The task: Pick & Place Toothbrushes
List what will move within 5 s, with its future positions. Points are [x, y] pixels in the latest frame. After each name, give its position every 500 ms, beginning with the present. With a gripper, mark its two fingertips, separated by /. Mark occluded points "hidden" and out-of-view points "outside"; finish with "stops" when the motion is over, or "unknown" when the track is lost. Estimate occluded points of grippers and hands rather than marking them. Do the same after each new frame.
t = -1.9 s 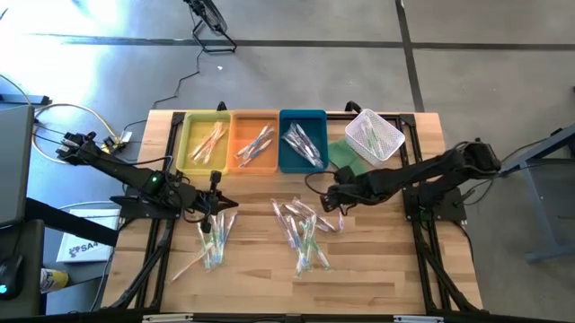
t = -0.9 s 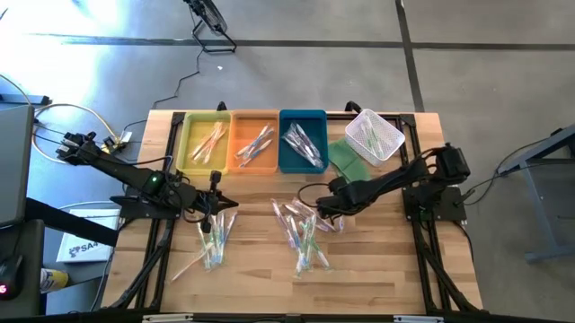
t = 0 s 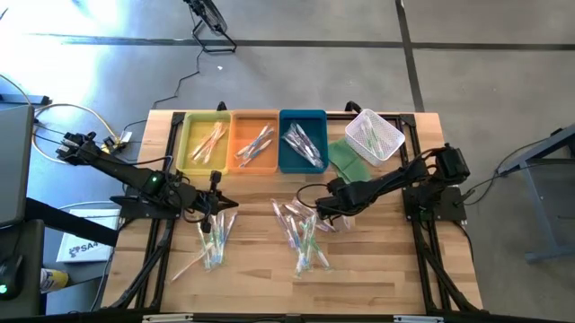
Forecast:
wrapped grey toothbrush: [339, 207] [338, 206] [322, 192] [309, 160] [305, 137] [307, 134] [309, 136] [308, 142] stops
robot's right gripper: [338, 202]/[339, 202] [338, 203]/[338, 203] [321, 195]/[321, 195] [305, 162]/[306, 162] [304, 139]/[304, 138] [305, 136]/[306, 136] [310, 136]/[311, 135] [308, 138]/[312, 136] [297, 155]/[299, 151] [297, 195]/[297, 193] [294, 207]/[293, 205]

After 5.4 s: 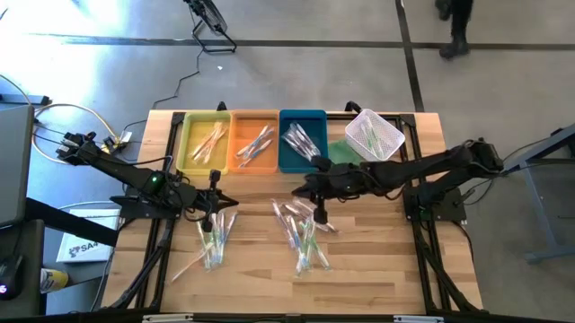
robot's right gripper: [293, 194]/[293, 194] [317, 213]/[317, 213] [318, 231]/[318, 231] [315, 245]/[315, 245] [318, 232]/[318, 232] [313, 228]/[316, 227] [315, 235]/[321, 233] [311, 235]/[317, 233] [307, 237]/[313, 235] [301, 233]/[306, 231] [301, 228]/[305, 226]

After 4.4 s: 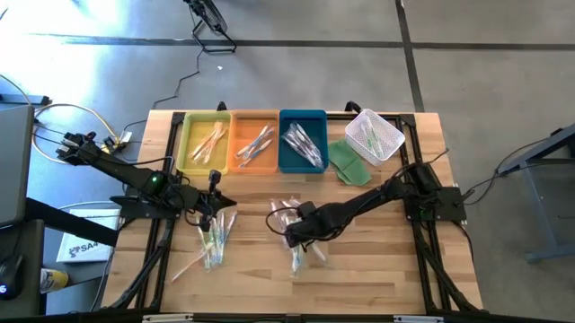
wrapped green toothbrush: [304, 239] [302, 237] [303, 236] [308, 229] [321, 211] [341, 174] [354, 135] [363, 130] [369, 129] stops
robot's right gripper: [303, 233]/[308, 231] [300, 227]/[305, 225] [300, 229]/[304, 227] [304, 225]/[305, 224] [322, 207]/[322, 206] [345, 170]/[345, 170] [363, 129]/[364, 128] [365, 119]/[366, 119] [371, 126]/[373, 125] [361, 125]/[367, 121] [323, 155]/[326, 154]

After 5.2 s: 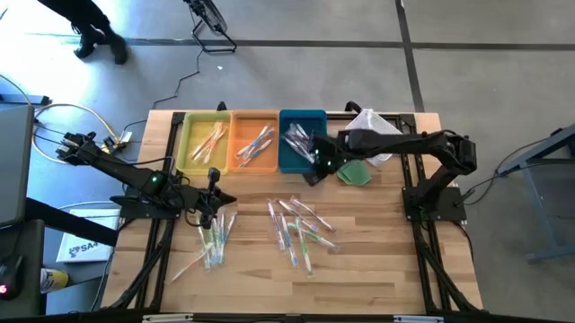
robot's right gripper: [315, 174]/[317, 172] [308, 203]/[308, 203] [310, 208]/[310, 208] [304, 217]/[304, 217] [306, 239]/[306, 239] [304, 237]/[304, 237] [299, 242]/[305, 239] [303, 247]/[309, 244] [305, 251]/[310, 248] [307, 252]/[309, 251] [310, 247]/[310, 247]

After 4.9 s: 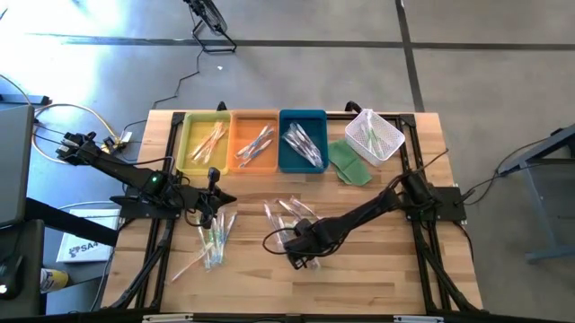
wrapped green toothbrush: [306, 245] [310, 223] [335, 183] [347, 153] [359, 133] [367, 124] [369, 130] stops
robot's right gripper: [309, 250]/[310, 250] [311, 229]/[312, 228] [336, 190]/[337, 190] [351, 158]/[351, 158] [363, 132]/[364, 132] [374, 128]/[374, 128] [374, 134]/[375, 133] [374, 134]/[378, 131] [371, 135]/[377, 131] [354, 134]/[359, 131] [325, 178]/[328, 174]

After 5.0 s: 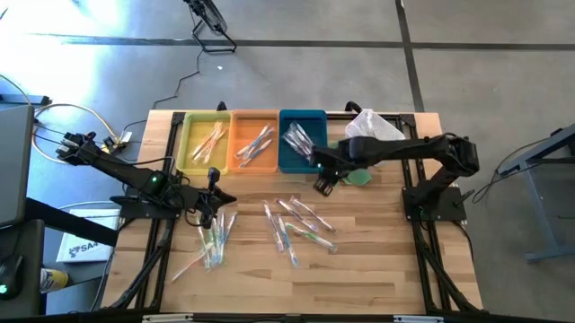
wrapped green toothbrush: [311, 237] [311, 237] [311, 237] [311, 237] [311, 237] [311, 237] [311, 237] [311, 232] [311, 226] [313, 216] [324, 188]
robot's right gripper: [327, 176]/[330, 171] [308, 206]/[310, 201] [306, 227]/[309, 223] [313, 237]/[316, 232] [318, 239]/[321, 234] [317, 244]/[323, 236] [318, 244]/[322, 237] [320, 242]/[321, 239] [321, 246]/[322, 245] [316, 226]/[316, 225] [336, 195]/[337, 195]

